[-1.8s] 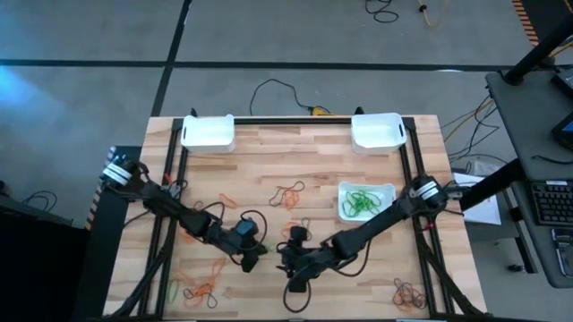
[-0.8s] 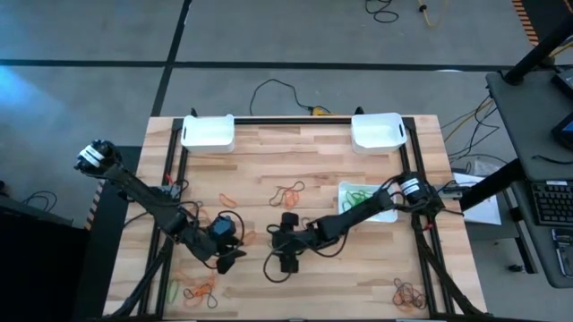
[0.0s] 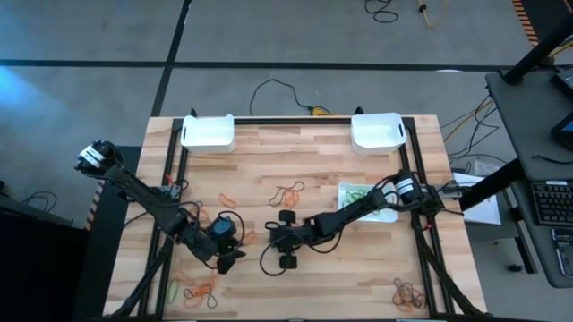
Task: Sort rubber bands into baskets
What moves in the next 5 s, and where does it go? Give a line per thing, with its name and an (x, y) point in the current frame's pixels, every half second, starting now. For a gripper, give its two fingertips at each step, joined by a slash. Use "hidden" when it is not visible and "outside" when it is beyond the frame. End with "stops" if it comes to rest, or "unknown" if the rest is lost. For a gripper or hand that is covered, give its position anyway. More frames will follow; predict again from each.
green rubber band: (173, 291) (173, 291) (173, 291) (173, 291) hidden hidden hidden hidden hidden (282, 254) (283, 258)
robot's left gripper: (243, 247)/(245, 255) (237, 256)/(237, 264) (218, 273)/(218, 281) (198, 277)/(198, 286) (191, 276)/(192, 285) (177, 284)/(178, 294) (175, 283)/(178, 292) (175, 287)/(176, 289) (197, 276)/(197, 276) (272, 255)/(272, 255) (284, 263)/(284, 267)
robot's right gripper: (274, 245)/(274, 241) (285, 229)/(285, 229) (347, 199)/(347, 199) (369, 199)/(369, 199) (365, 202)/(369, 200) (360, 195)/(373, 189) (345, 184)/(357, 176) (335, 191)/(346, 181) (327, 199)/(336, 186) (302, 254)/(303, 238) (293, 275)/(294, 259)

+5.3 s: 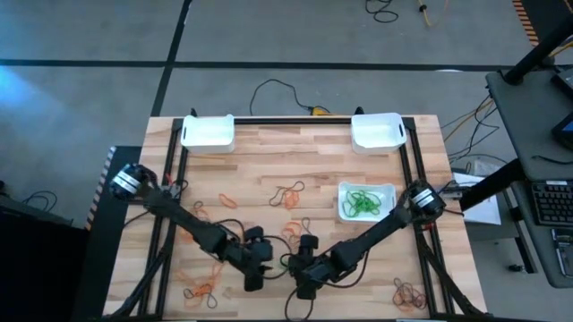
green rubber band: (284, 262) (284, 262) hidden hidden (355, 199) hidden (358, 200) stops
robot's left gripper: (272, 259)/(272, 269) (245, 248)/(246, 259) (238, 242)/(238, 251) (237, 242)/(238, 251) (242, 247)/(244, 256) (246, 241)/(248, 250) (244, 240)/(246, 249) (243, 241)/(244, 250) (242, 239)/(244, 248) (243, 239)/(245, 248) (244, 233)/(246, 242)
robot's right gripper: (291, 275)/(292, 259) (289, 271)/(290, 262) (288, 258)/(288, 258) (333, 213)/(334, 213) (364, 201)/(364, 201) (360, 204)/(367, 200) (313, 228)/(315, 218) (309, 245)/(309, 233) (308, 241)/(308, 231) (309, 231)/(309, 231) (343, 161)/(343, 161)

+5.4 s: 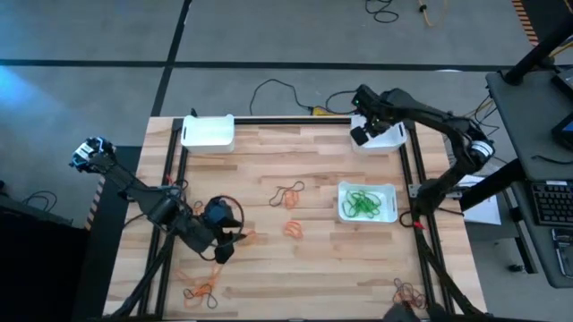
robot's left gripper: (244, 226)/(246, 235) (244, 207)/(247, 216) (239, 205)/(242, 214) (239, 210)/(241, 220) (242, 213)/(243, 224) (240, 223)/(240, 234) (240, 223)/(241, 234) (241, 223)/(241, 234) (241, 221)/(242, 232) (242, 218)/(243, 228) (244, 201)/(246, 211)
robot's right gripper: (372, 132)/(373, 132) (370, 139)/(372, 138) (362, 137)/(371, 134) (368, 224)/(376, 218) (391, 287)/(402, 281) (393, 285)/(402, 281) (397, 290)/(400, 288) (393, 276)/(393, 276) (353, 242)/(354, 242) (358, 154)/(358, 154) (379, 124)/(379, 124)

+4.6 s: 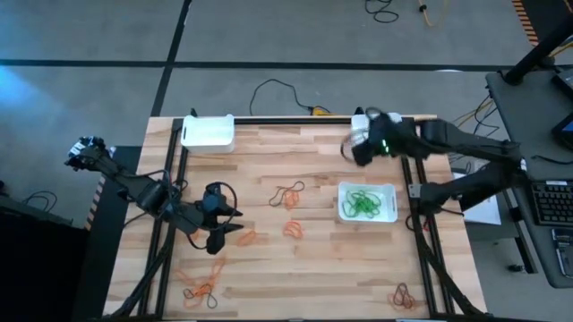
robot's left gripper: (243, 215)/(244, 225) (244, 201)/(246, 210) (243, 200)/(246, 209) (242, 197)/(245, 206) (239, 196)/(242, 204) (242, 203)/(243, 213) (255, 205)/(259, 214) (267, 190)/(273, 201) (264, 201)/(270, 213) (247, 214)/(253, 224) (245, 214)/(251, 223)
robot's right gripper: (364, 142)/(364, 142) (377, 124)/(377, 124) (373, 103)/(373, 103) (369, 128)/(369, 128) (371, 131)/(378, 129) (368, 144)/(378, 140) (348, 202)/(355, 194) (338, 210)/(343, 198) (318, 197)/(319, 185) (304, 196)/(300, 182) (300, 192)/(297, 183)

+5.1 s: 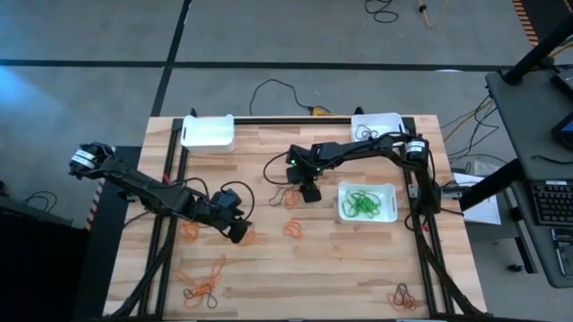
black rubber band: (286, 192) (284, 192) hidden hidden hidden (375, 140) stops
robot's left gripper: (244, 214)/(251, 223) (246, 214)/(253, 223) (244, 206)/(251, 217) (241, 205)/(247, 216) (239, 204)/(245, 215) (238, 205)/(244, 216) (231, 210)/(237, 220) (208, 212)/(217, 220) (211, 222)/(221, 227) (210, 222)/(221, 225) (215, 219)/(217, 220)
robot's right gripper: (300, 192)/(298, 183) (299, 186)/(299, 186) (307, 164)/(307, 164) (362, 122)/(362, 122) (386, 118)/(386, 118) (380, 128)/(381, 127) (359, 126)/(366, 120) (333, 158)/(337, 151) (329, 167)/(334, 160) stops

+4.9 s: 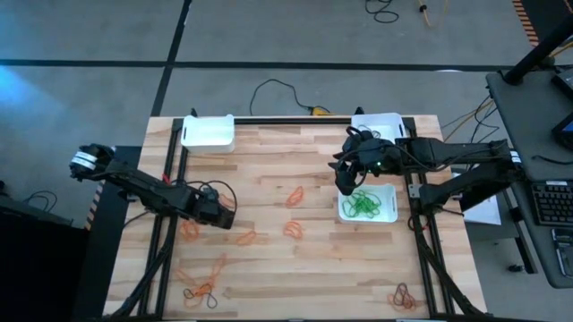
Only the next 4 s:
robot's left gripper: (214, 219)/(218, 220) (227, 218)/(227, 218) (260, 182)/(260, 182) (286, 158)/(286, 158) (286, 160)/(286, 160) (267, 159)/(272, 164) (252, 157)/(257, 166) (247, 175)/(251, 184) (244, 173)/(249, 181)
robot's right gripper: (329, 163)/(332, 157) (329, 163)/(332, 157) (329, 164)/(332, 157) (329, 170)/(333, 161) (315, 178)/(318, 167) (294, 182)/(297, 169) (283, 178)/(286, 164) (281, 179)/(282, 166) (284, 176)/(284, 174)

